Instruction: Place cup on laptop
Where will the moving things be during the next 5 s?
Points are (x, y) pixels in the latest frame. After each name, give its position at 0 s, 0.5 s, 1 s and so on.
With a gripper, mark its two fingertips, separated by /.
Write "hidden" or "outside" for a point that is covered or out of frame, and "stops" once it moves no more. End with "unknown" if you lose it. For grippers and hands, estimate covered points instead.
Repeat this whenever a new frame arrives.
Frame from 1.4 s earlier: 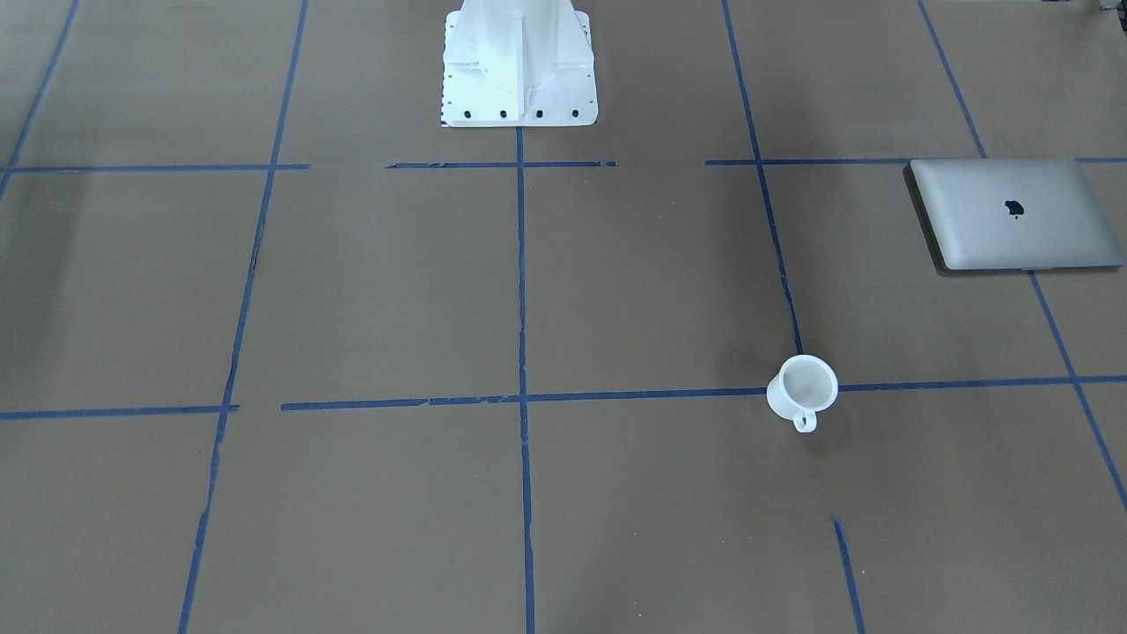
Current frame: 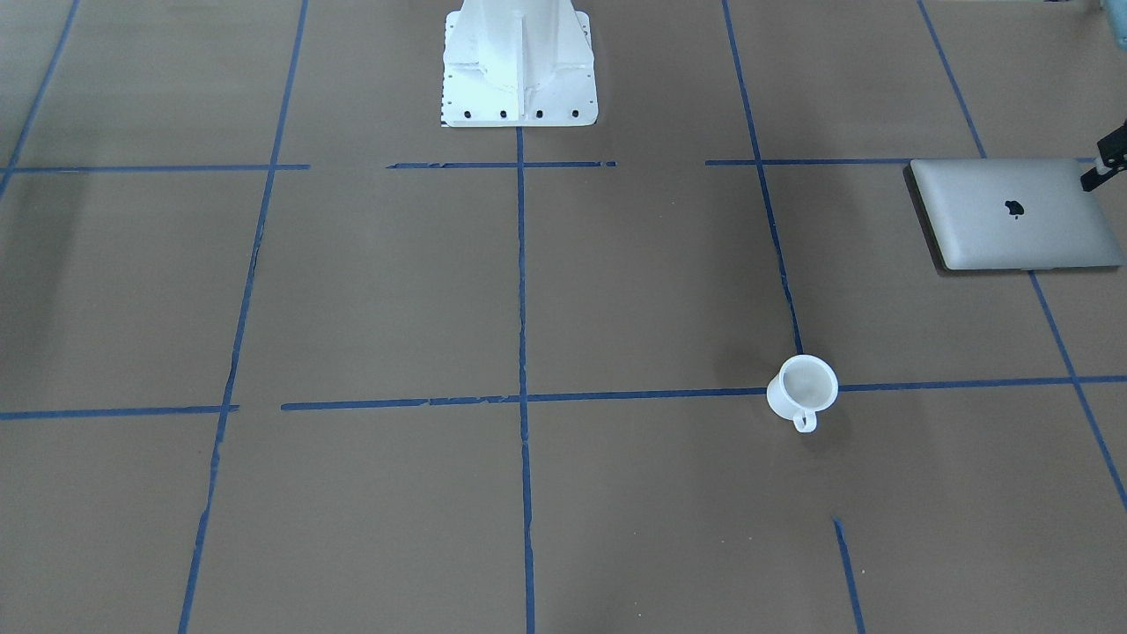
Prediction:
white cup with handle: (803, 391) (803, 391) (803, 391) (803, 391) (803, 391) (812, 385) (825, 375) (900, 317) (1001, 234) (1021, 208) (1032, 194)
robot's left gripper: outside/(1088, 186) (1016, 285)/(955, 269) (923, 382)/(856, 377) (873, 428)/(811, 430) (832, 420)/(776, 423) (804, 425)/(784, 426) (837, 419)/(826, 419) (932, 338)/(922, 337) (1018, 257)/(1008, 256) (1039, 226)/(1029, 226) (1042, 224)/(1032, 225)

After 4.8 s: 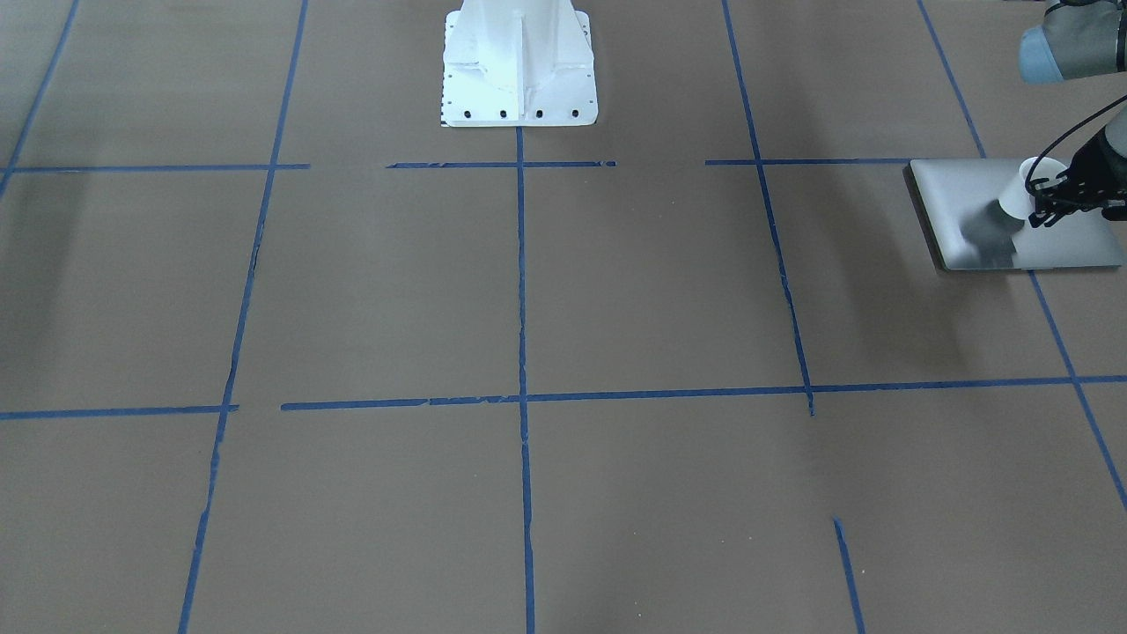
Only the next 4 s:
robot's left gripper: (1041, 224)/(1031, 224) (1045, 224)/(1028, 225) (1109, 212)/(1051, 210) outside outside stops

